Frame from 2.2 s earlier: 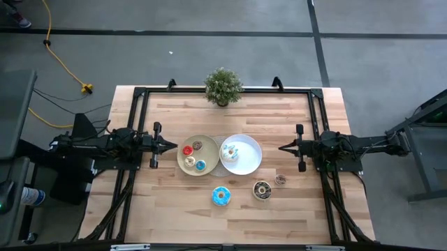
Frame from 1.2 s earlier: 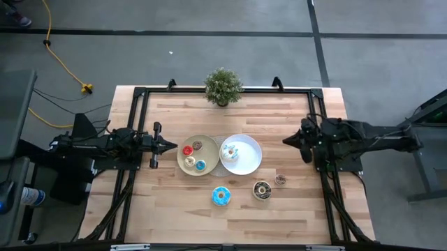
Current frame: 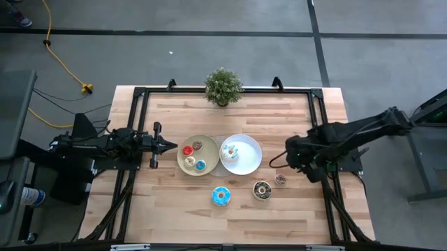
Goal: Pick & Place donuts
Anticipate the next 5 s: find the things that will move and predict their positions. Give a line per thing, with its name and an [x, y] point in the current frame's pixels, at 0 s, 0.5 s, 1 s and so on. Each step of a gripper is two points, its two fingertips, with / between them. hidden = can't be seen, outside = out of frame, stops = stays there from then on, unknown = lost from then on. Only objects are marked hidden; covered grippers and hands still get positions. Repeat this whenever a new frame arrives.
robot's right gripper: [298, 172]/[293, 165] [289, 170]/[289, 160] [286, 181]/[289, 172] [282, 184]/[283, 170] [284, 187]/[282, 173] [282, 189]/[279, 175] [279, 185]/[277, 171] [279, 184]/[277, 172] [279, 182]/[277, 172] stops

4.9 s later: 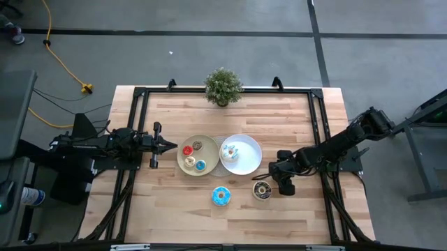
small brown donut: hidden hidden [257, 165] [236, 153] [220, 150] hidden hidden hidden hidden hidden hidden
robot's right gripper: [276, 182]/[275, 173] [272, 180]/[272, 171] [255, 170]/[256, 160] [235, 158]/[235, 148] [217, 155]/[217, 145] [206, 156]/[207, 146] [205, 156]/[206, 147] [205, 157]/[206, 148] [205, 158]/[206, 149] stops

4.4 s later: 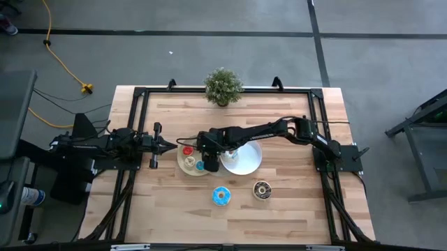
robot's right gripper: [205, 159]/[206, 150] [204, 160]/[206, 151] [204, 160]/[205, 148] [205, 158]/[207, 145] [207, 164]/[208, 151] [214, 183]/[210, 168] [232, 203]/[222, 189] [235, 208]/[225, 196] [234, 209]/[224, 197] [231, 208]/[222, 197] [230, 208]/[221, 197]

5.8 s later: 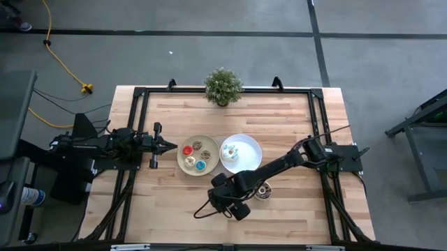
robot's right gripper: [229, 209]/[221, 197] [229, 210]/[221, 198] [228, 211]/[220, 199] [226, 210]/[219, 199] [225, 209]/[220, 200] [224, 207]/[220, 201] [220, 203]/[217, 197] [221, 185]/[219, 179] [229, 168]/[229, 162] [237, 163]/[239, 157] [244, 171]/[245, 165]

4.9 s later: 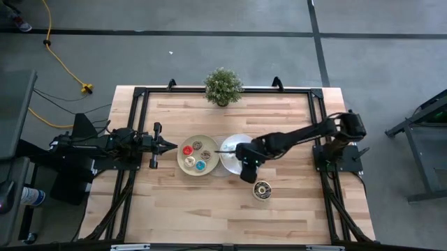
robot's right gripper: [243, 169]/[245, 164] [244, 171]/[243, 165] [246, 172]/[244, 166] [246, 174]/[243, 165] [246, 174]/[243, 164] [246, 174]/[244, 164] [246, 172]/[246, 162] [256, 175]/[259, 165] [273, 180]/[274, 168] [282, 189]/[285, 177] [283, 190]/[289, 180]

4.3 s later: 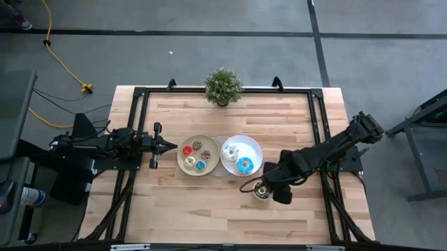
robot's right gripper: [280, 185]/[281, 173] [283, 190]/[288, 179] [280, 193]/[287, 184] [268, 188]/[275, 181] [263, 189]/[270, 181] [263, 190]/[269, 182] [263, 191]/[269, 183] [261, 192]/[268, 185] stops

